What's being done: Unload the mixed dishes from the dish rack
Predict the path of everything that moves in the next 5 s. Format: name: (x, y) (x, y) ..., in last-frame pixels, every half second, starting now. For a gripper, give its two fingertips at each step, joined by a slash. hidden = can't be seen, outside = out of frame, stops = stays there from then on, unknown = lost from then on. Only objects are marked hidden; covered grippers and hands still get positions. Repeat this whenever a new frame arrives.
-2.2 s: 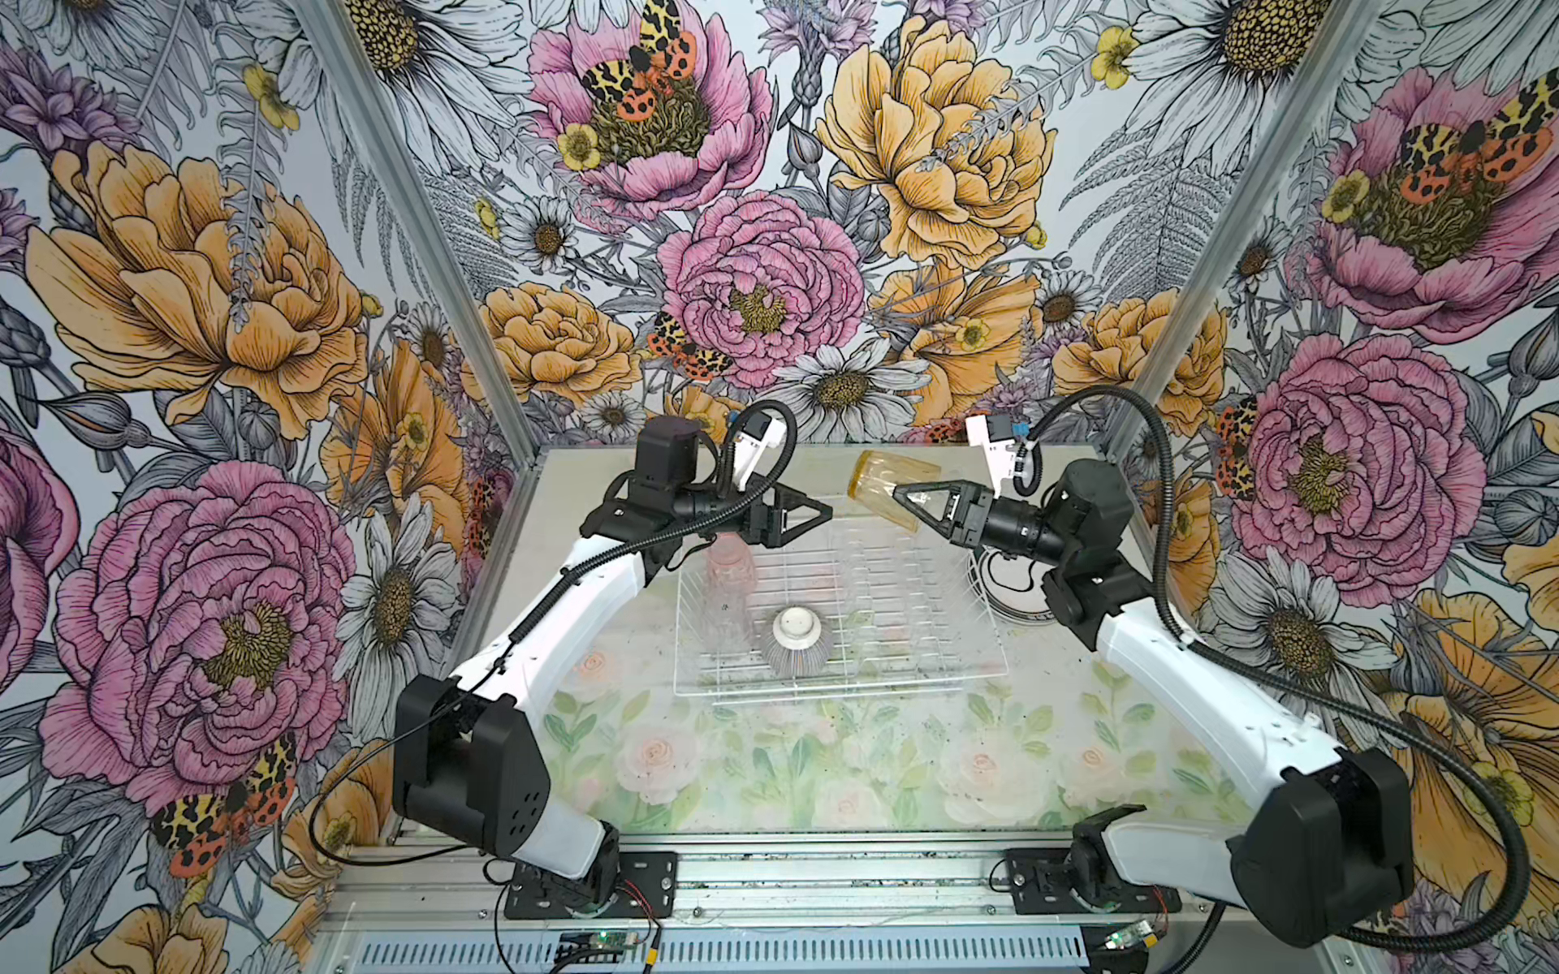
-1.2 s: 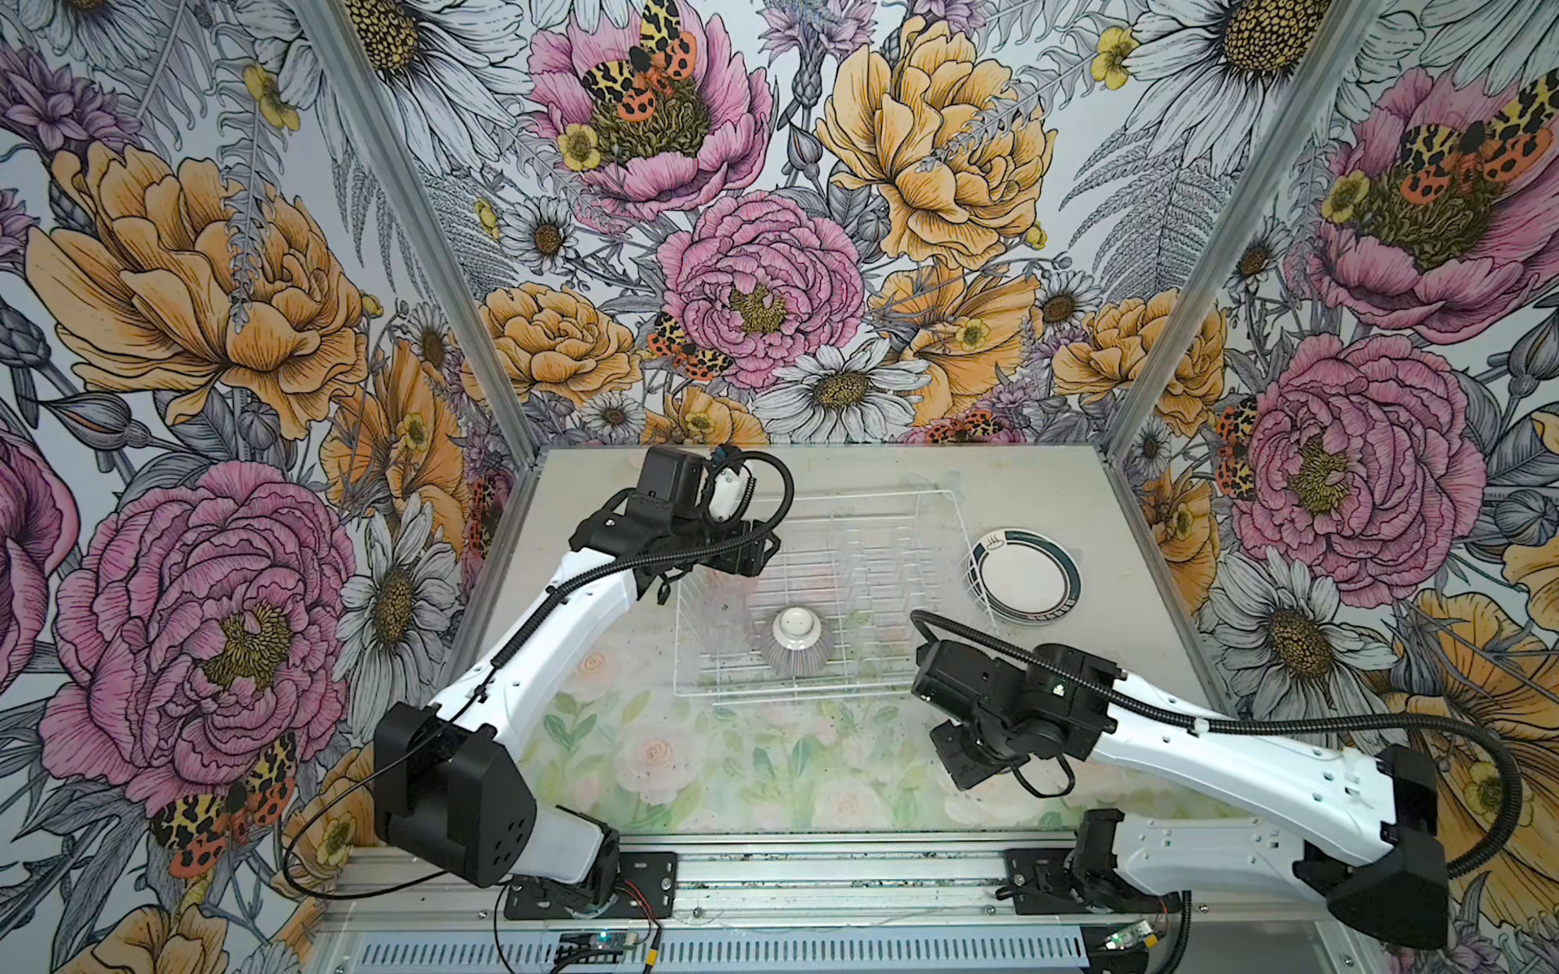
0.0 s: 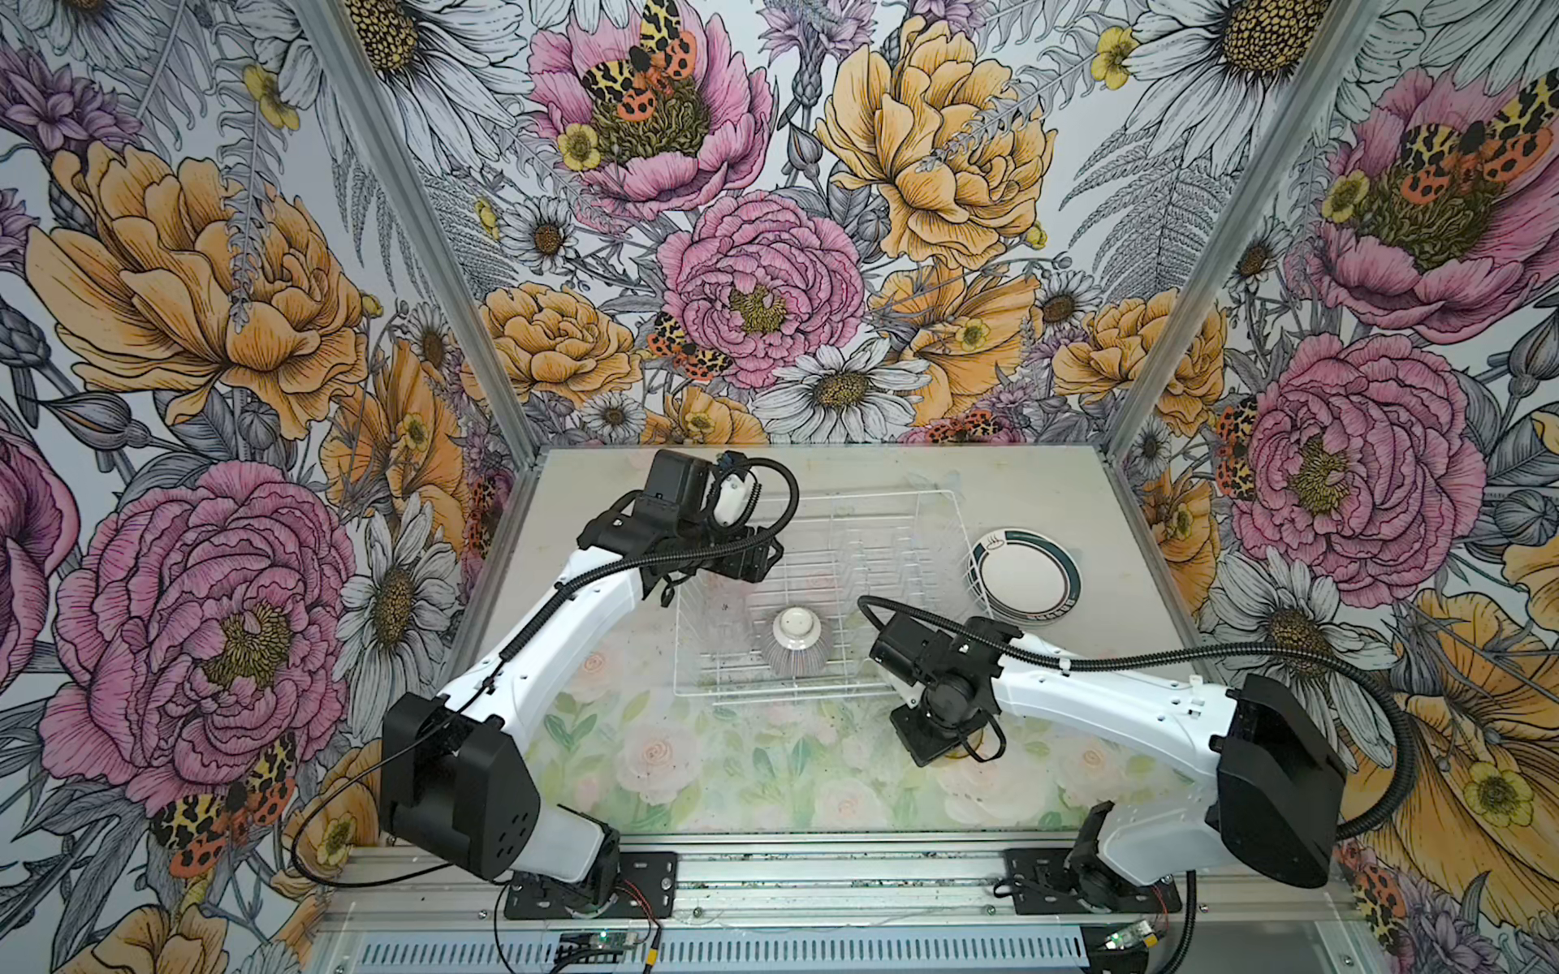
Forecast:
pink translucent cup: (731, 567) (731, 567) (731, 567) (731, 567) (731, 567) (731, 567) (733, 566) (738, 562) (760, 549) (791, 530) (823, 511)
robot's left gripper: (735, 540)/(781, 554) (730, 546)/(778, 560) (713, 553)/(767, 568) (709, 548)/(762, 563) (709, 553)/(760, 567) (711, 555)/(761, 569) (716, 554)/(755, 567) (723, 553)/(761, 566) (738, 524)/(776, 535) (779, 509)/(809, 518) (810, 504)/(829, 510)
robot's right gripper: (920, 747)/(923, 746) (907, 748)/(932, 734) (889, 686)/(925, 665) (897, 654)/(935, 635) (909, 647)/(947, 630) (910, 643)/(949, 627) (910, 642)/(948, 628) (907, 632)/(943, 621) (893, 595)/(918, 590) (867, 574)/(874, 574) (863, 552)/(866, 551)

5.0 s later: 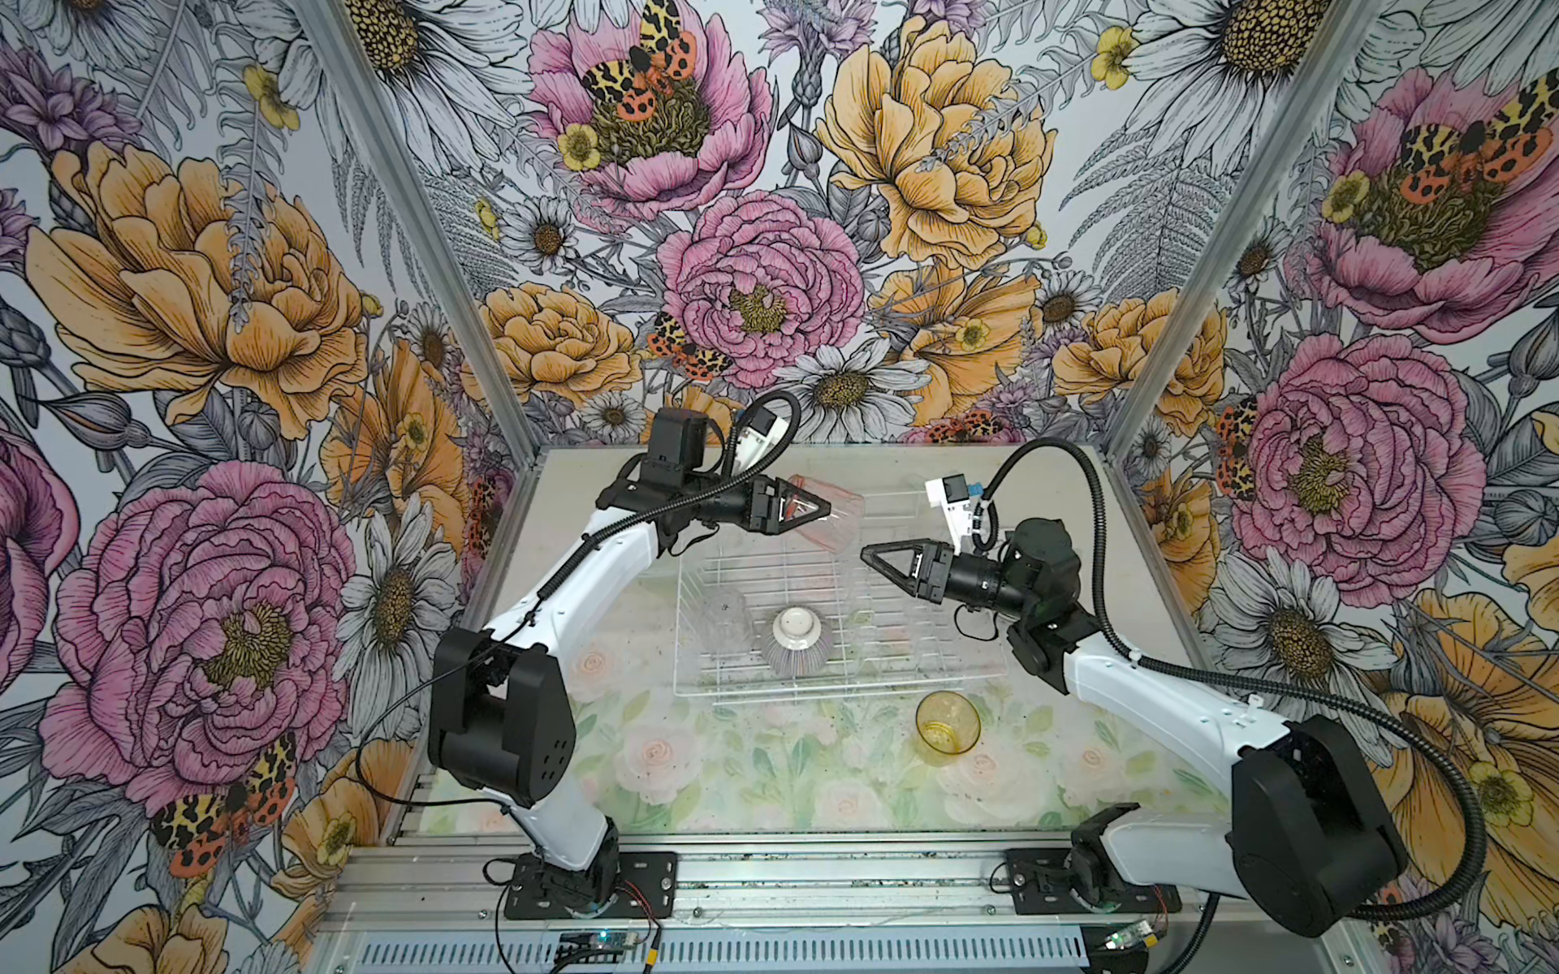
pink translucent cup: (823, 511) (836, 510) (850, 509) (859, 514) (857, 543) (850, 575) hidden hidden hidden hidden hidden
robot's left gripper: (810, 504)/(829, 510) (832, 504)/(847, 511) (848, 502)/(859, 508) (848, 501)/(859, 506) (802, 478)/(821, 487) (724, 500)/(772, 510) (701, 508)/(753, 519) stops
robot's right gripper: (863, 552)/(866, 551) (859, 528)/(861, 527) (856, 517)/(856, 517) (856, 515)/(856, 515) (852, 536)/(853, 535) (840, 664)/(842, 661) (844, 760)/(846, 757) (857, 766)/(859, 763) (859, 752)/(861, 749) stops

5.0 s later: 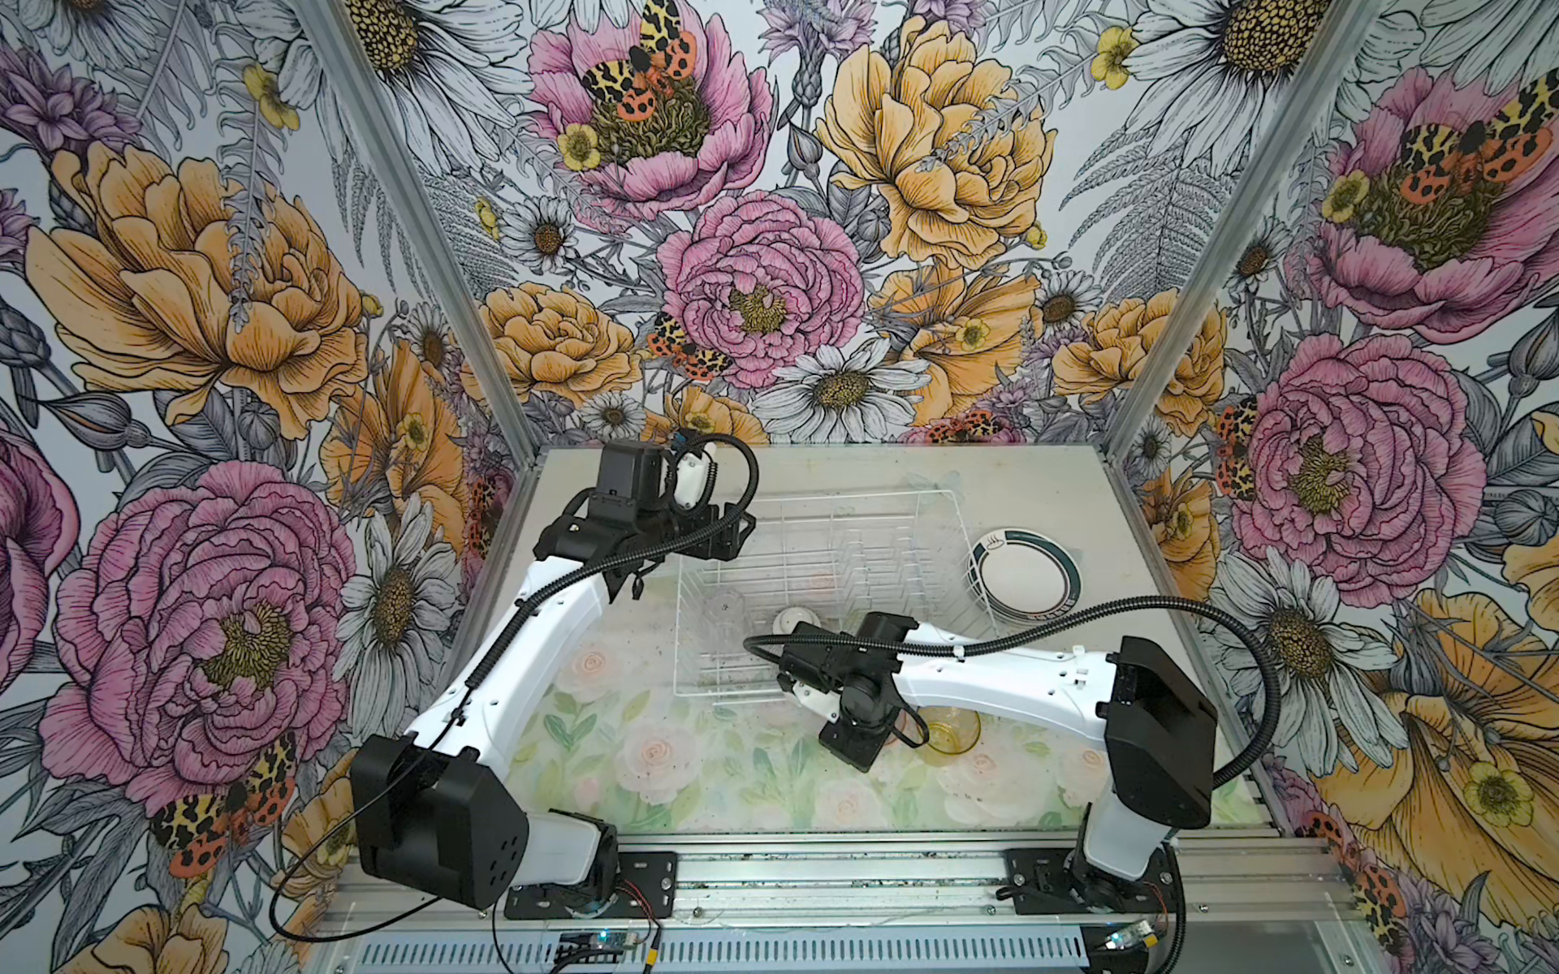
robot's left gripper: (700, 514)/(752, 524) (700, 514)/(753, 524) (700, 514)/(752, 524) (700, 516)/(752, 526) (702, 518)/(754, 528) (702, 519)/(754, 529) (697, 524)/(751, 534) (689, 535)/(746, 547) (699, 573)/(756, 590) (694, 597)/(750, 616) (700, 605)/(754, 624)
robot's right gripper: (856, 749)/(858, 746) (857, 749)/(858, 746) (868, 749)/(870, 746) (868, 761)/(869, 758) (867, 767)/(868, 764) (865, 771)/(866, 767) (860, 770)/(866, 756) (856, 756)/(868, 729) (870, 667)/(895, 631) stops

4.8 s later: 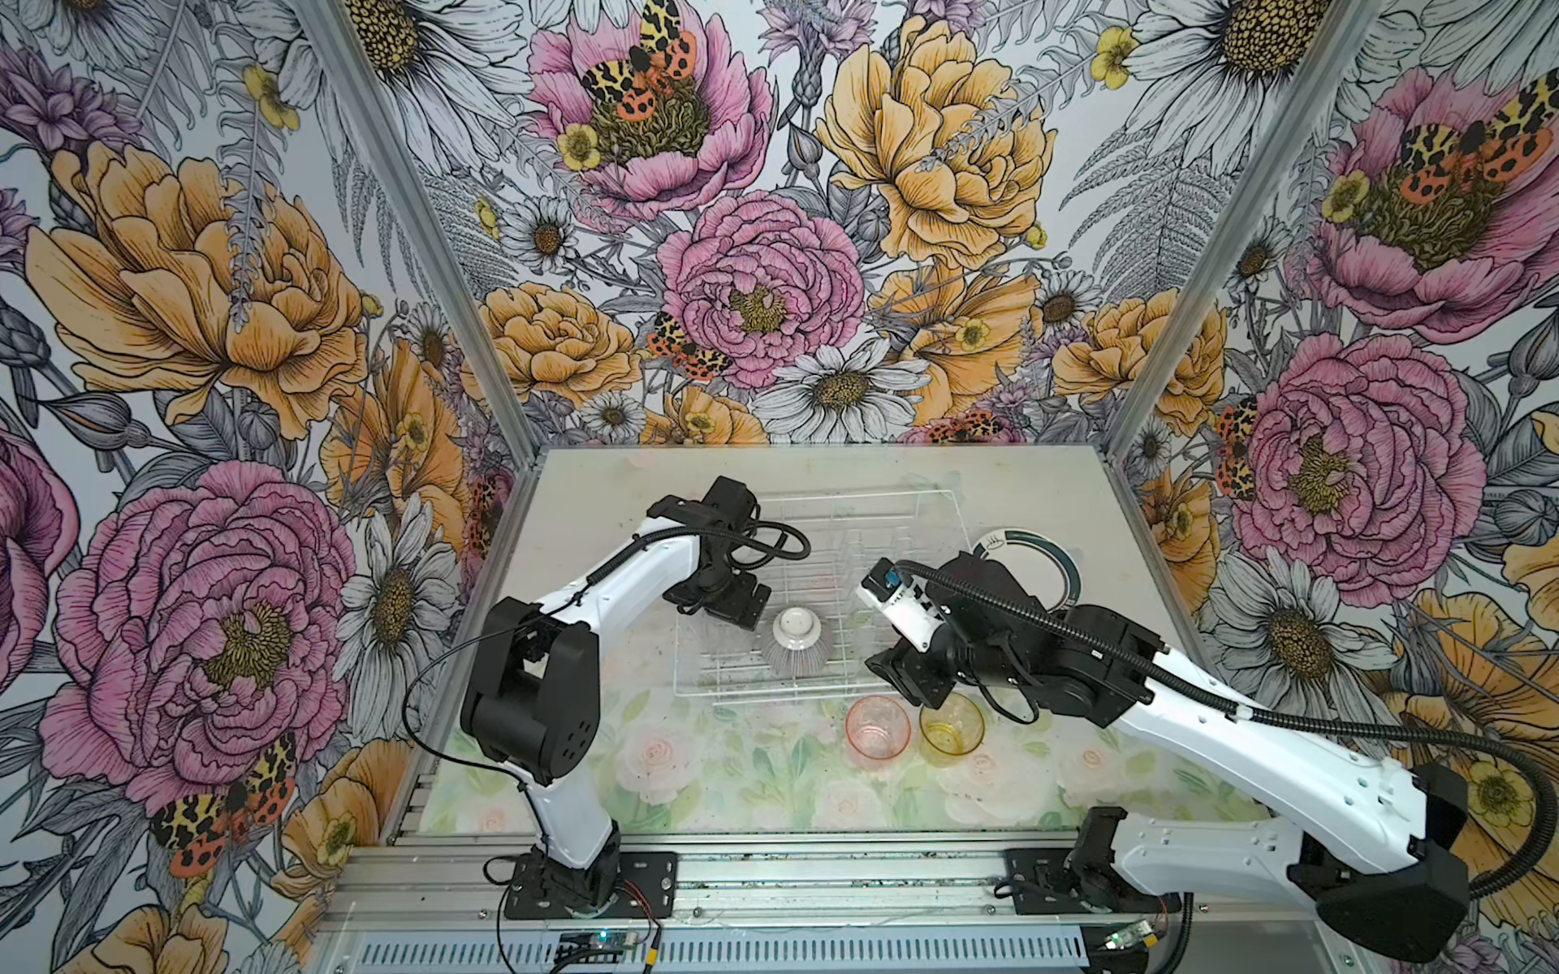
clear cup: (726, 623) (726, 623) (724, 618) (724, 597) (765, 565) (801, 550) (816, 545) (832, 547) (845, 550) (841, 577) (798, 674)
robot's left gripper: (697, 604)/(753, 623) (705, 611)/(749, 627) (707, 611)/(748, 625) (700, 592)/(741, 602) (736, 560)/(772, 567) (774, 541)/(798, 551) (793, 536)/(810, 547) (814, 540)/(829, 549) (820, 542)/(832, 551) (785, 516)/(814, 534) (693, 506)/(750, 516)
robot's right gripper: (870, 663)/(896, 629) (872, 660)/(899, 627) (875, 658)/(901, 626) (860, 654)/(885, 625) (850, 631)/(865, 613) (847, 588)/(851, 581) (841, 578)/(844, 571) (836, 571)/(838, 565) (838, 564)/(838, 563) (837, 570)/(838, 569) (800, 682)/(802, 679)

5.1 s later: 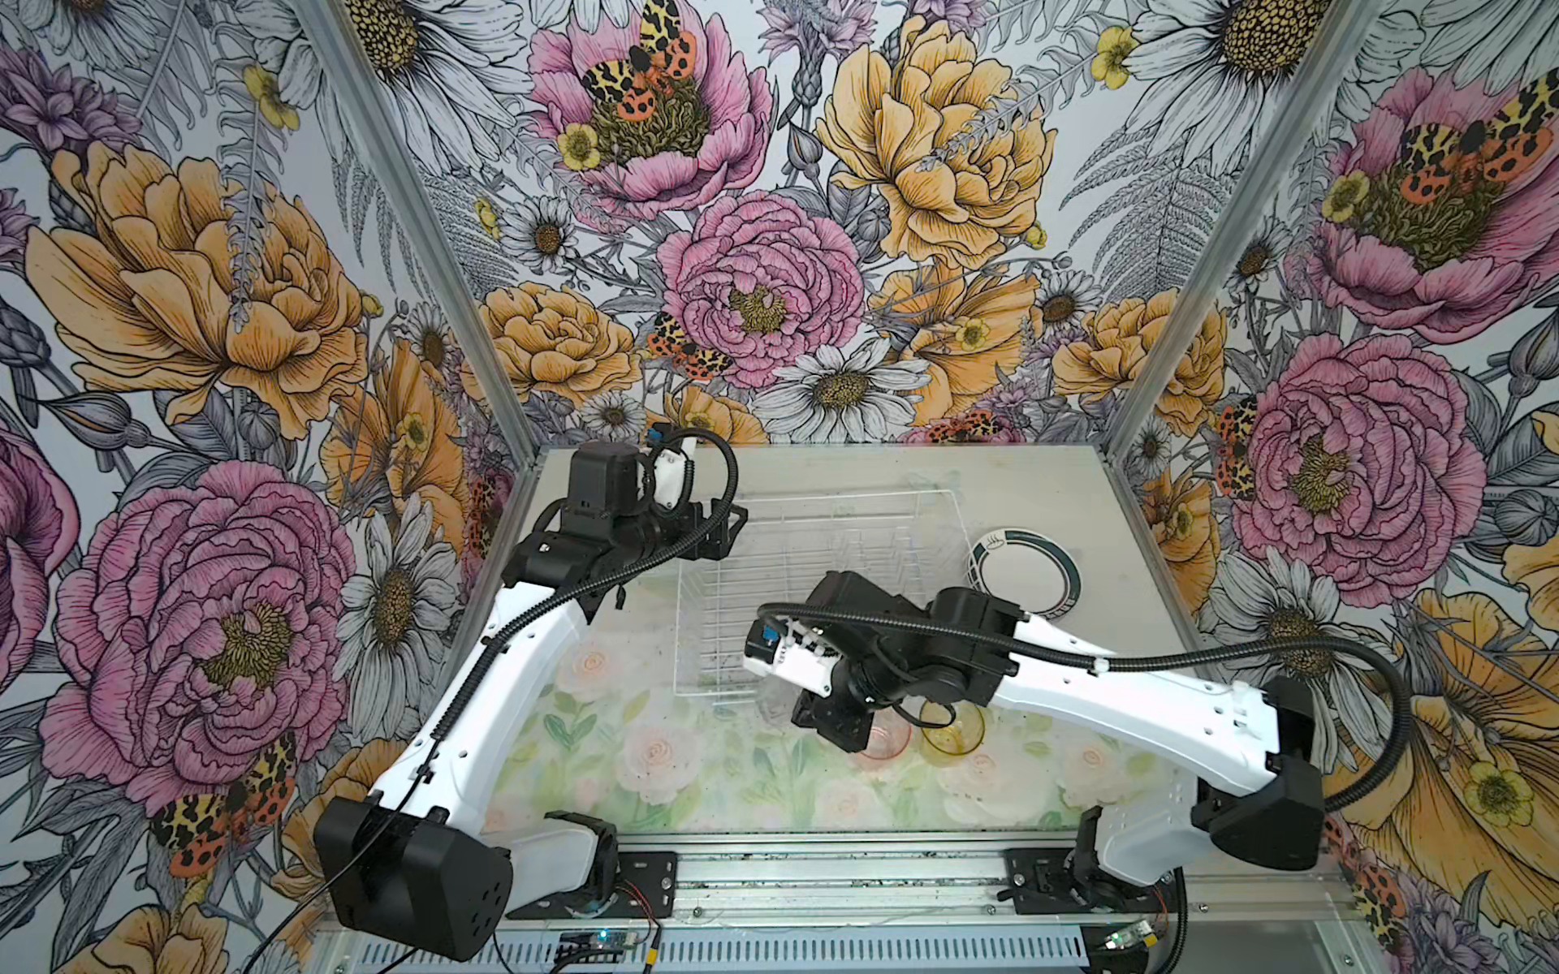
clear cup: (789, 694) hidden hidden hidden hidden hidden (804, 728) stops
robot's left gripper: (687, 507)/(745, 516) (686, 512)/(743, 520) (686, 514)/(743, 522) (686, 515)/(743, 523) (686, 516)/(742, 524) (688, 520)/(744, 528) (697, 536)/(752, 545) (749, 578)/(799, 604) (777, 604)/(821, 634) (778, 613)/(818, 637) (779, 616)/(814, 638)
robot's right gripper: (798, 719)/(799, 715) (814, 783)/(814, 779) (806, 779)/(807, 775) (802, 771)/(802, 767) (805, 766)/(805, 761) (803, 775)/(806, 743) (807, 718)/(816, 681) (880, 616)/(912, 587) (903, 598)/(938, 576) stops

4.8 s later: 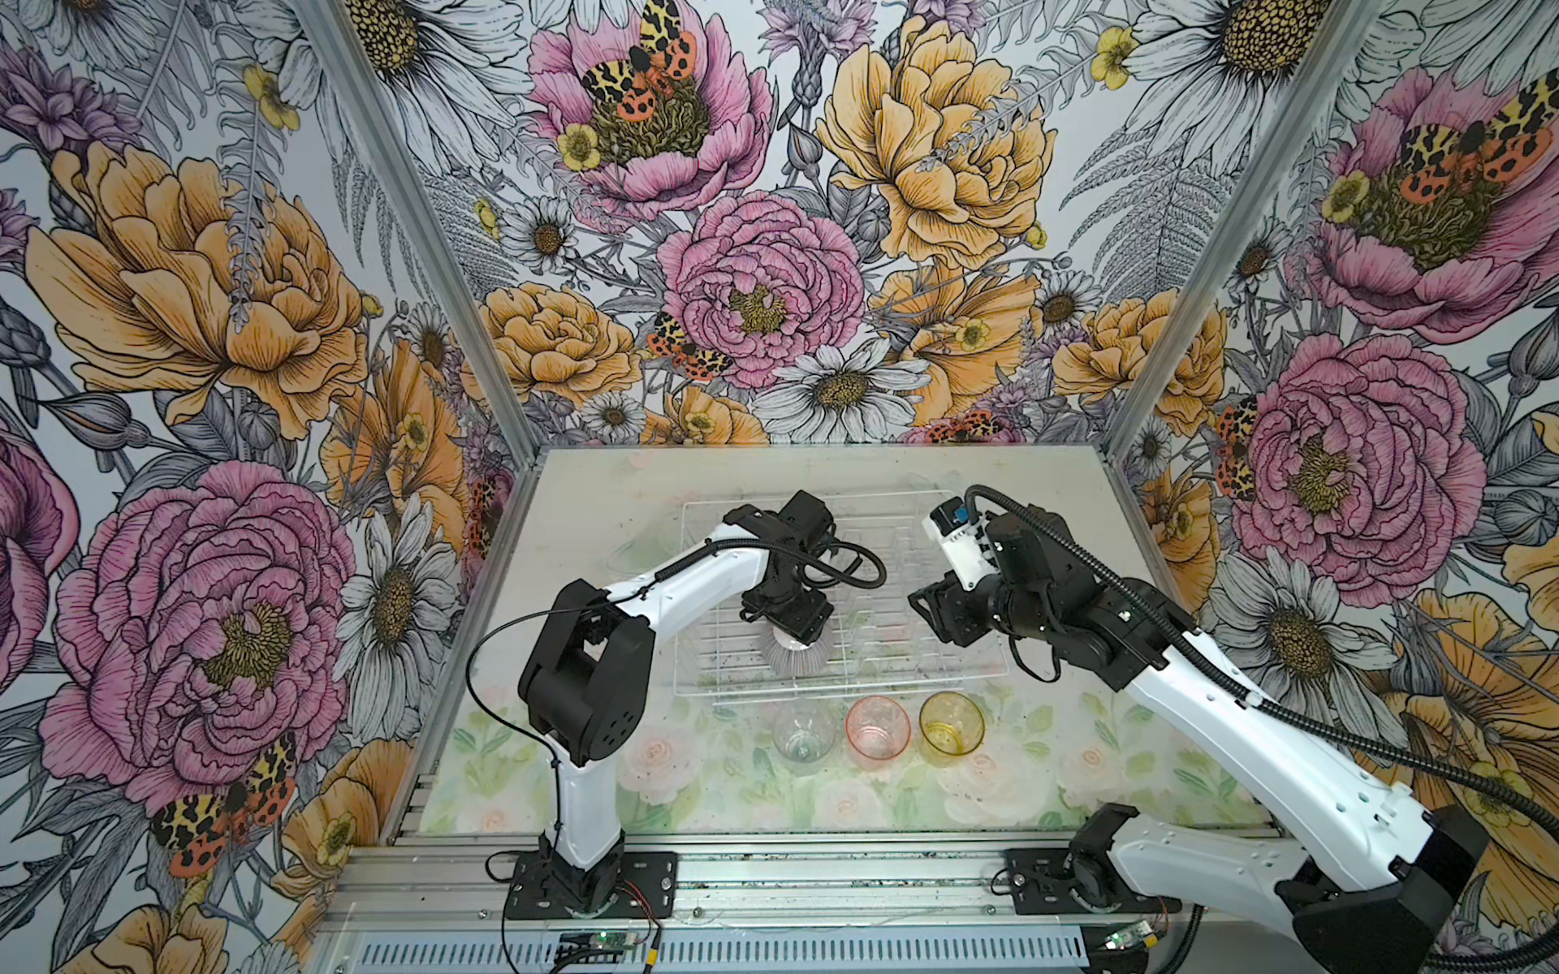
mauve bowl with white foot: (796, 638) (794, 636) (786, 630) (784, 622) (790, 613) (800, 601) (814, 591) (826, 579) (797, 591) (759, 609) (728, 623)
robot's left gripper: (778, 615)/(816, 638) (783, 614)/(811, 631) (776, 609)/(802, 623) (770, 603)/(796, 615) (769, 596)/(794, 606) (772, 585)/(796, 592) (782, 576)/(804, 581) (795, 566)/(813, 570) (806, 556)/(822, 560) (809, 545)/(821, 548) (790, 536)/(809, 542)
robot's right gripper: (912, 599)/(946, 579) (913, 598)/(948, 579) (919, 601)/(953, 585) (890, 611)/(918, 600) (862, 620)/(881, 614) (852, 624)/(867, 622) (851, 615)/(861, 615) (852, 607)/(859, 608) (850, 585)/(853, 586) (847, 577)/(848, 580) (844, 567)/(853, 565)

